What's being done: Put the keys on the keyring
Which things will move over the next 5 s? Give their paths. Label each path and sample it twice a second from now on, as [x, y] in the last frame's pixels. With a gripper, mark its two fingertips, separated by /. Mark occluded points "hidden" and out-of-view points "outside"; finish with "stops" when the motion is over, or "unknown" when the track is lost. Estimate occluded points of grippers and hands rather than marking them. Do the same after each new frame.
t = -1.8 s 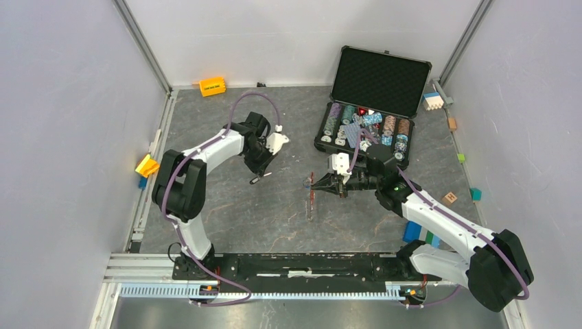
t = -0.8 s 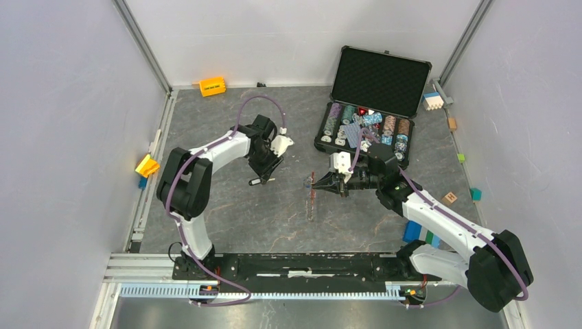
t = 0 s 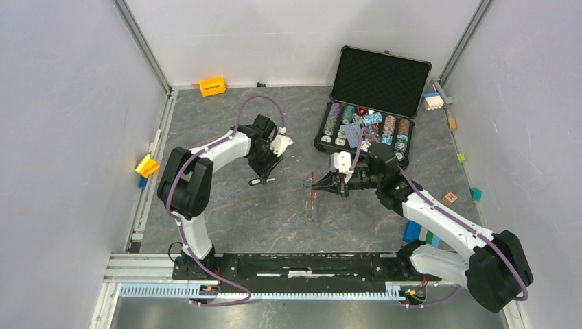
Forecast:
key with black tag: [260, 182] [260, 182] [257, 181] [259, 181] [267, 180] [276, 191] [278, 195] stops
robot's left gripper: [262, 174]/[266, 178] [262, 176]/[265, 180] [263, 177]/[264, 179] [264, 177]/[264, 177] [269, 176]/[269, 176] [279, 187]/[279, 187] [274, 188]/[275, 193] stops

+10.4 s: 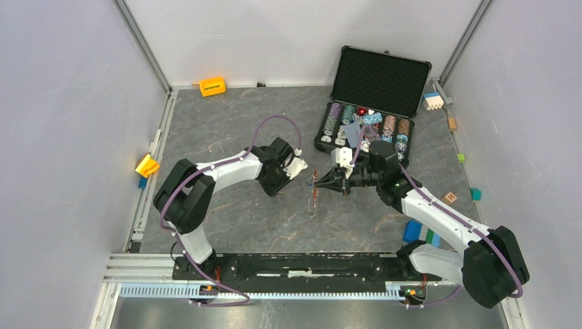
robot's left gripper: [273, 193]/[274, 195] [272, 192]/[273, 194] [272, 191]/[273, 192] [270, 189]/[272, 192] [269, 188]/[270, 190] [271, 190]/[271, 191] [272, 191]/[272, 191] [272, 192]/[272, 192] [281, 189]/[281, 189] [283, 191]/[283, 191] [284, 197]/[284, 197]

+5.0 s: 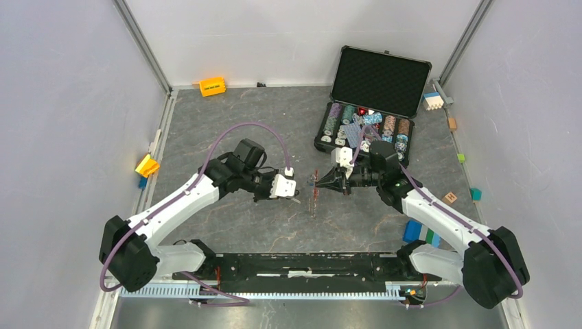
key with black tag: [294, 198] [298, 197] hidden hidden hidden [287, 204] [294, 196] [303, 191] [306, 192] [309, 187] [309, 186]
robot's left gripper: [284, 196]/[284, 196] [288, 198]/[288, 198] [277, 208]/[277, 208] [276, 208]/[275, 209] [275, 208]/[275, 208] [279, 201]/[279, 201] [290, 193]/[290, 193] [300, 192]/[300, 192] [306, 194]/[306, 194] [309, 190]/[309, 190] [310, 187]/[310, 187]

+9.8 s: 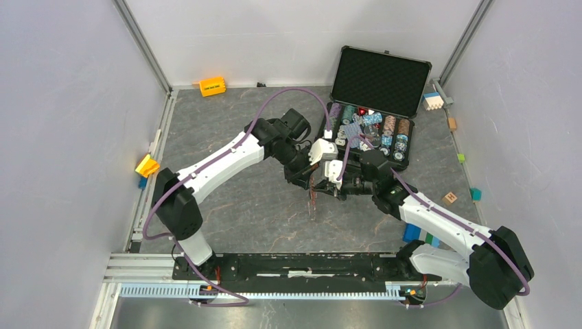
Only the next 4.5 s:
key with black tag: [310, 187] [310, 186] [310, 186] [309, 187] [308, 190] [306, 195] [305, 201] [307, 200] [306, 196] [303, 194]
robot's right gripper: [313, 189]/[313, 189] [313, 189]/[313, 189] [312, 190]/[312, 190] [312, 190]/[312, 190] [312, 193]/[312, 193] [311, 197]/[311, 197] [311, 199]/[311, 199] [312, 201]/[312, 201] [311, 196]/[311, 196] [309, 193]/[309, 193]

